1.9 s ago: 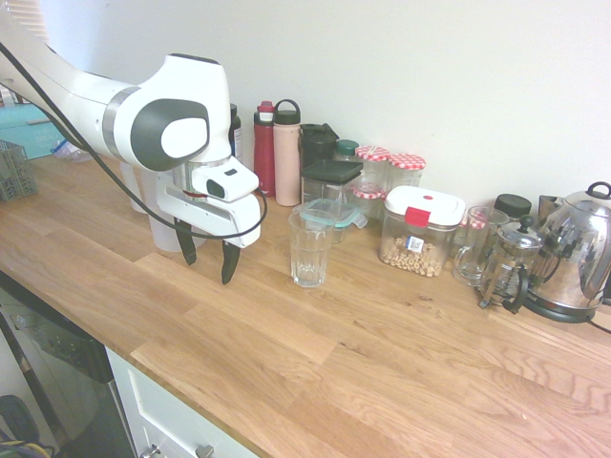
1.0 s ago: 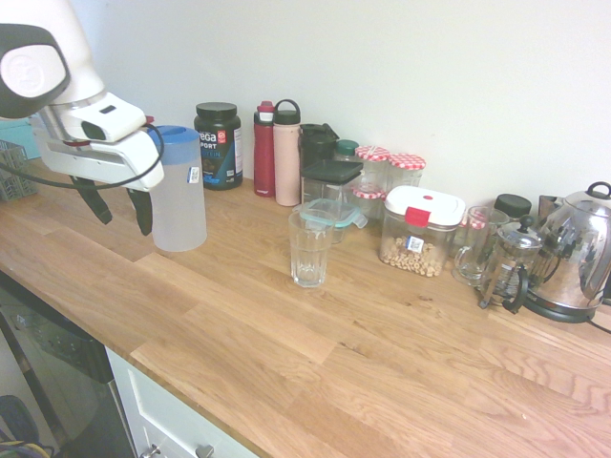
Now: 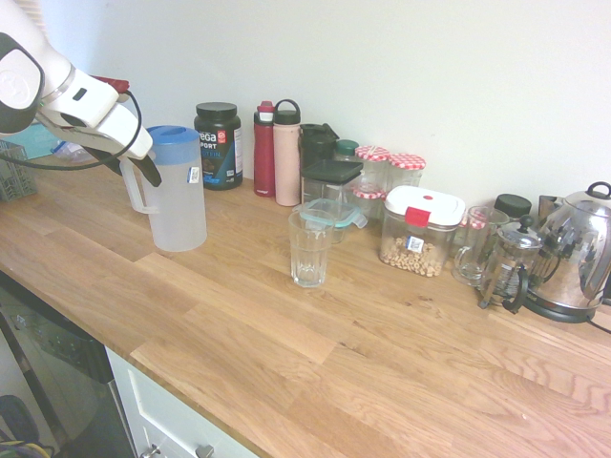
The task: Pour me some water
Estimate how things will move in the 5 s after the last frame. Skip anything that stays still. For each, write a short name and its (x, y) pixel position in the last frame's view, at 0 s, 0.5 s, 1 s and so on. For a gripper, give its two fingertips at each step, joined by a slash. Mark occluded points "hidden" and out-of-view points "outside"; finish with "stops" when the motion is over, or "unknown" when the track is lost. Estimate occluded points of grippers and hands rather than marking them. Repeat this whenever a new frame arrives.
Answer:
translucent pitcher with blue lid: (172, 188) (172, 188) (171, 188) (169, 187) (160, 184) (164, 210) (200, 240) (269, 275) (338, 280) (344, 265) (353, 254)
gripper: (158, 179)/(126, 170) (155, 171)/(123, 162) (145, 170)/(128, 166) (142, 171)/(138, 170) (135, 162)/(131, 161) (137, 168)/(132, 167) (178, 192)/(171, 191) (265, 215)/(257, 215) (352, 213)/(344, 213) (349, 198)/(342, 199) (351, 184)/(344, 185)

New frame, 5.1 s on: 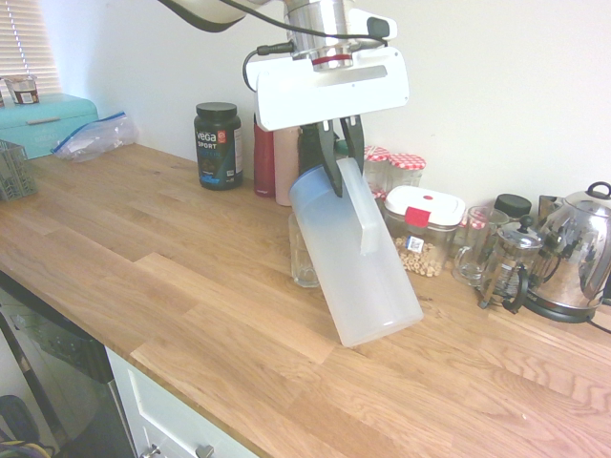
translucent pitcher with blue lid: (354, 253) (361, 249) (359, 245) (344, 250) (328, 256) (318, 253) (265, 185) (202, 149) (167, 170) (169, 184) (172, 178)
gripper: (351, 181)/(345, 182) (352, 175)/(346, 176) (350, 173)/(344, 175) (350, 167)/(343, 169) (325, 203)/(318, 204) (292, 215)/(285, 215) (234, 126)/(229, 127) (161, 121)/(157, 121) (138, 152)/(133, 152) (153, 160)/(149, 160) (154, 164)/(150, 164)

